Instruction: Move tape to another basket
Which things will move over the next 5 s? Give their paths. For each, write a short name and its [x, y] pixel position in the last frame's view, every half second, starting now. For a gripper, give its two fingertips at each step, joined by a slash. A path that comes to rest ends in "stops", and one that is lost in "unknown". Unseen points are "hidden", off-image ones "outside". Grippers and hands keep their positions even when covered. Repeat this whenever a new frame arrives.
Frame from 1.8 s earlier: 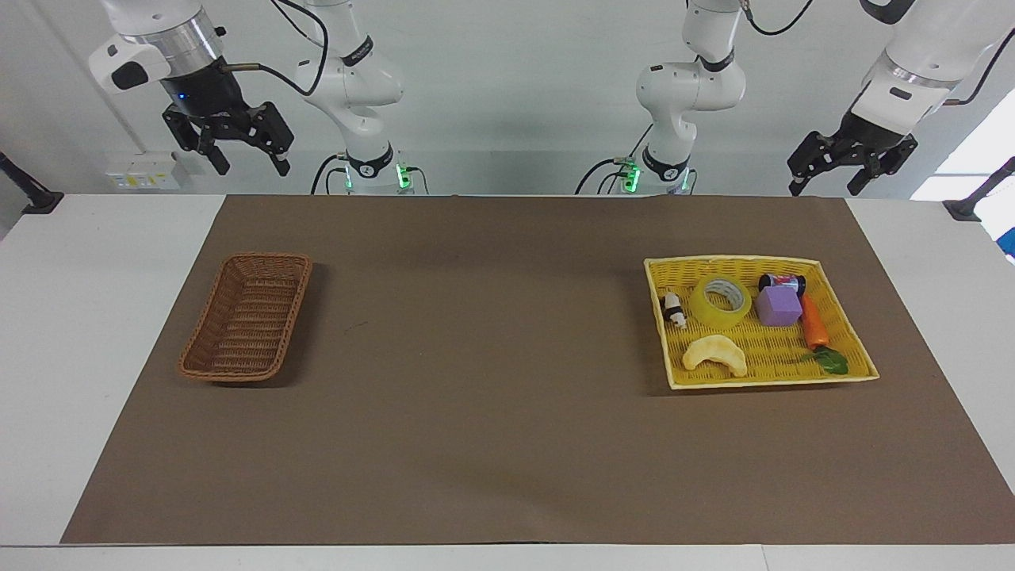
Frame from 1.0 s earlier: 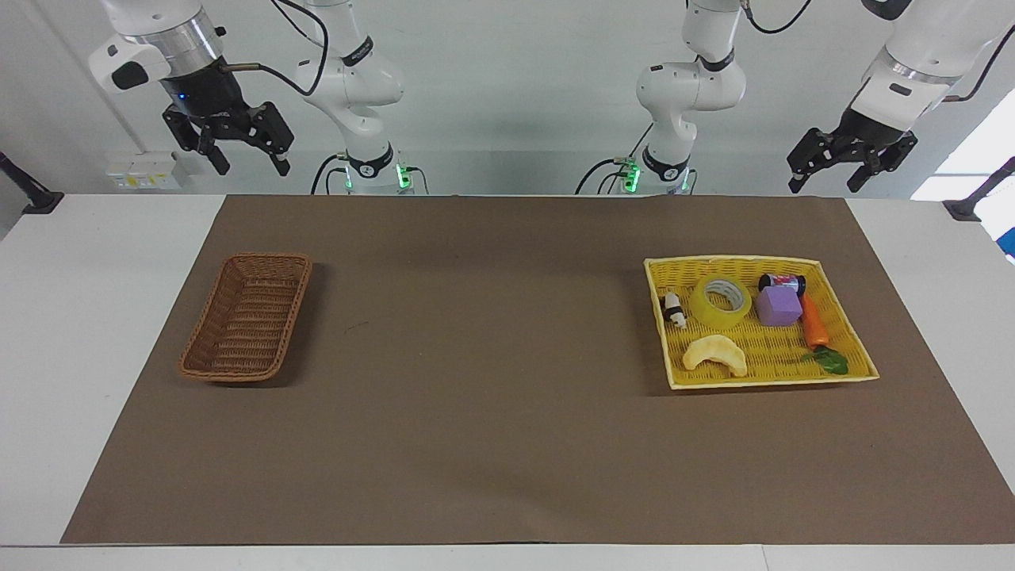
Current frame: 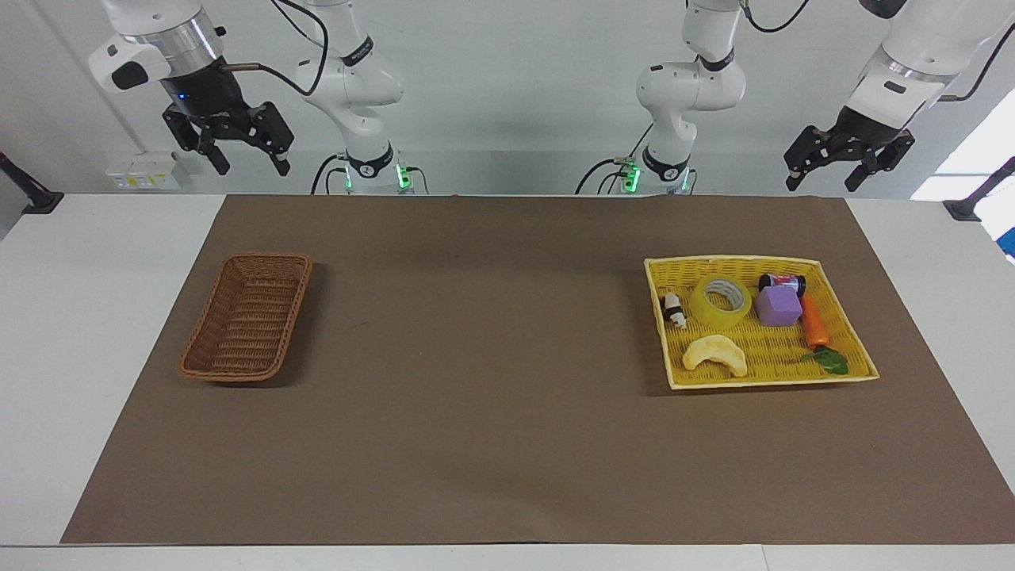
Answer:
robot's left gripper: [794, 187]/[849, 187] [787, 200]/[842, 202] [766, 237]/[817, 243] [758, 262]/[806, 274] [733, 292]/[775, 309] [733, 306]/[755, 315] [730, 306]/[759, 319] [723, 302]/[750, 318] [718, 300]/[745, 317] [726, 307]/[735, 312] [746, 299]/[750, 301]

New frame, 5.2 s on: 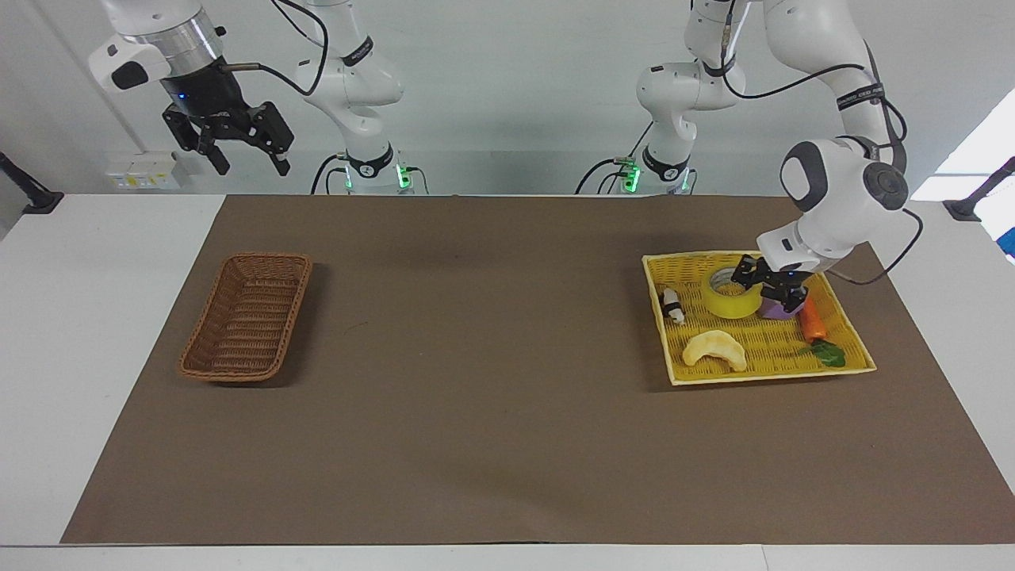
yellow tape roll: [731, 292] [731, 273] [663, 255] [549, 226] [491, 213] [481, 210] [473, 206] [472, 205] [468, 201] [462, 192] [448, 193]
robot's left gripper: [759, 290]/[763, 292] [729, 276]/[733, 277] [643, 254]/[647, 256] [547, 234]/[551, 236] [499, 217]/[504, 219] [492, 212]/[496, 214] [488, 210]/[493, 212] [486, 210]/[491, 211] [485, 209]/[490, 211] [475, 193]/[479, 195] [468, 187]/[484, 195]
robot's right gripper: [227, 170]/[284, 172] [227, 170]/[284, 172] [227, 170]/[284, 172] [226, 169]/[282, 170] [260, 178]/[315, 176] [331, 202]/[379, 185] [384, 224]/[423, 199] [412, 204]/[448, 175] [414, 209]/[450, 180] [429, 215]/[456, 195] [442, 207]/[446, 204]

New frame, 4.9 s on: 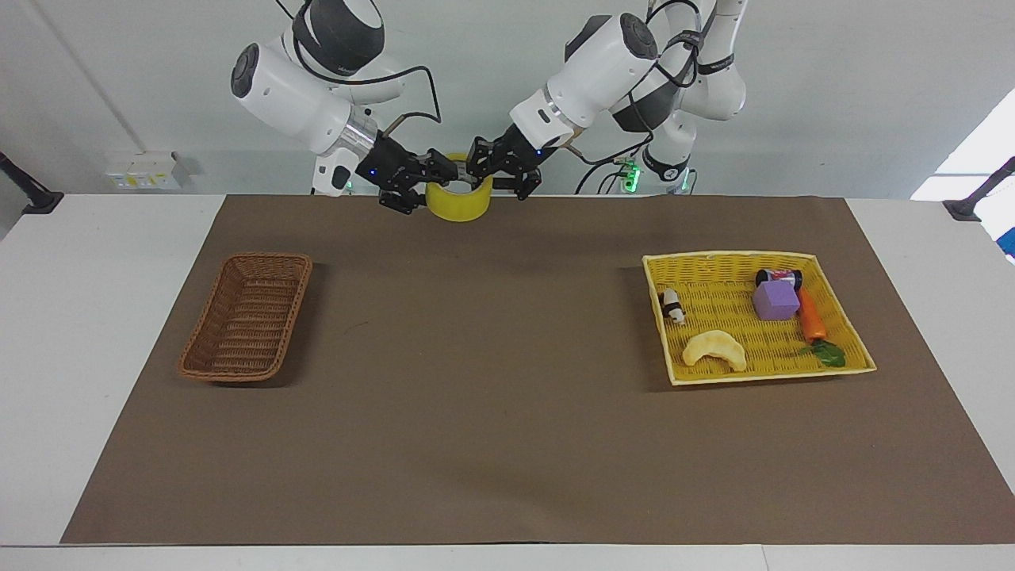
yellow tape roll: [458, 187] [417, 213] [331, 248] [253, 284] [243, 294] [248, 301] [244, 305] [233, 310] stops
robot's left gripper: [470, 190]/[480, 195] [465, 164]/[504, 186] [542, 189]/[583, 202] [637, 226]/[682, 228] [738, 224]/[789, 225] [768, 205]/[823, 207] stops
robot's right gripper: [443, 207]/[449, 202] [441, 209]/[441, 209] [318, 258]/[318, 258] [241, 294]/[241, 294] [226, 296]/[226, 296] [240, 303]/[240, 303] [235, 307]/[253, 306] [171, 307]/[213, 303] [153, 309]/[205, 305] [206, 255]/[259, 258] [258, 173]/[311, 180]

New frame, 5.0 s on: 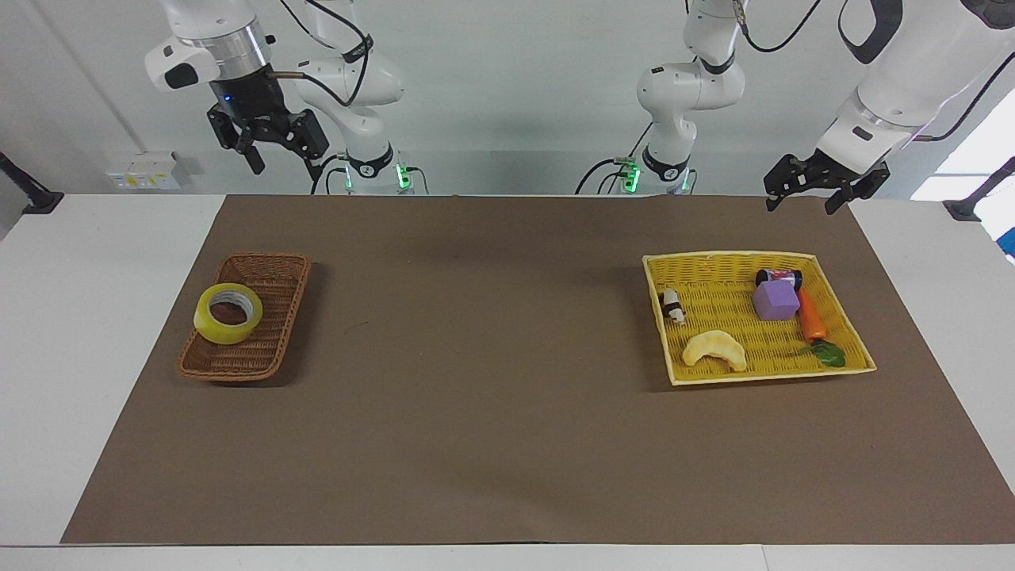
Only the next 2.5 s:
robot's right gripper: [260, 172]/[314, 178] [228, 134]/[282, 139] [231, 148]/[287, 150] [220, 157]/[277, 161] stops

